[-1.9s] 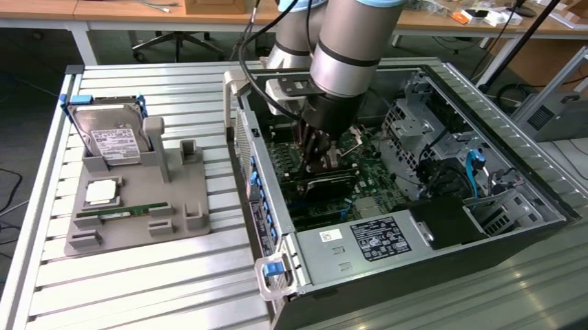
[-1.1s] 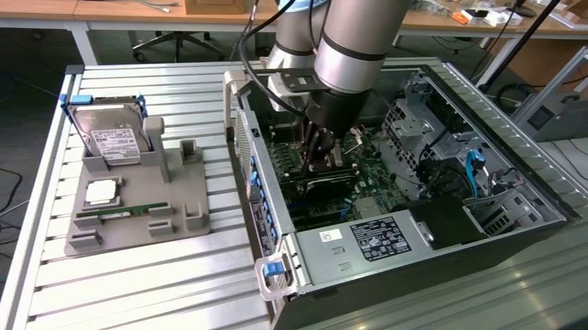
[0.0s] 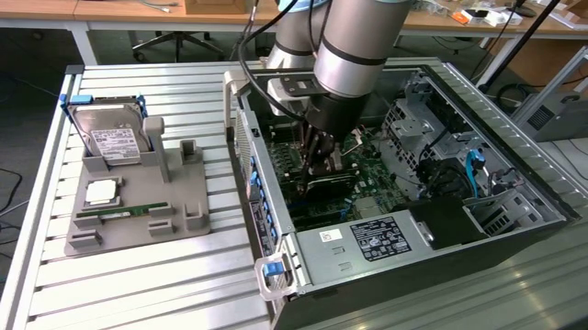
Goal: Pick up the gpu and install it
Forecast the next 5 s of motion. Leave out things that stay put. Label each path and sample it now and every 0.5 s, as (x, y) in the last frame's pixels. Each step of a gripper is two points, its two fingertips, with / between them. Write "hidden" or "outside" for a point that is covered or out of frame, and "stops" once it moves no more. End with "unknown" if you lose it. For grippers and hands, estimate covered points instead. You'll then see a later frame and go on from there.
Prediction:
gripper: (307, 176)/(308, 176) (306, 177)/(307, 178) (305, 177)/(305, 177) (305, 178)/(305, 178) (304, 179)/(305, 179) (304, 178)/(304, 178) (303, 179)/(303, 179) (303, 179)/(303, 179) (294, 180)/(294, 180) (292, 180)/(293, 180) (291, 176)/(291, 176)

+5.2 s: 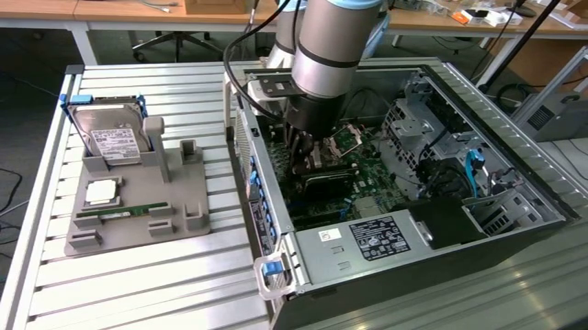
gripper: (290, 175)/(290, 176) (291, 176)/(291, 177) (292, 171)/(292, 171) (292, 167)/(292, 167) (287, 168)/(287, 168) (280, 169)/(280, 170) (279, 172)/(279, 173) stops

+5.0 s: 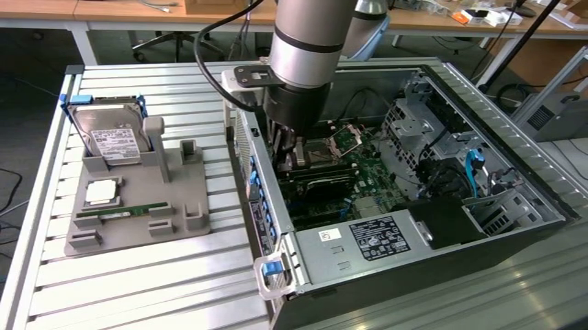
gripper: (276, 175)/(276, 175) (274, 175)/(274, 175) (273, 175)/(273, 176) (273, 176)/(273, 176) (273, 177)/(273, 177) (273, 178)/(273, 179) (278, 178)/(278, 178) (291, 177)/(291, 177) (296, 178)/(296, 178) (294, 182)/(295, 182) (294, 184)/(294, 184)

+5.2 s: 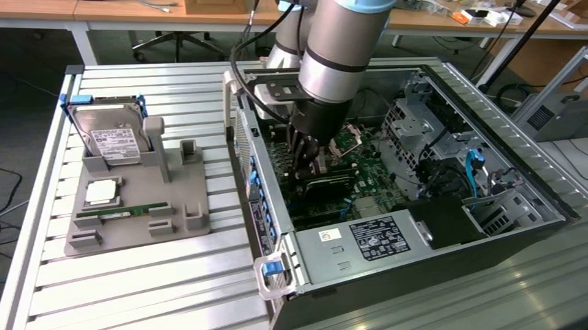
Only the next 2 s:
gripper: (294, 183)/(294, 183) (296, 175)/(296, 176) (309, 171)/(309, 172) (328, 169)/(328, 169) (341, 167)/(341, 167)

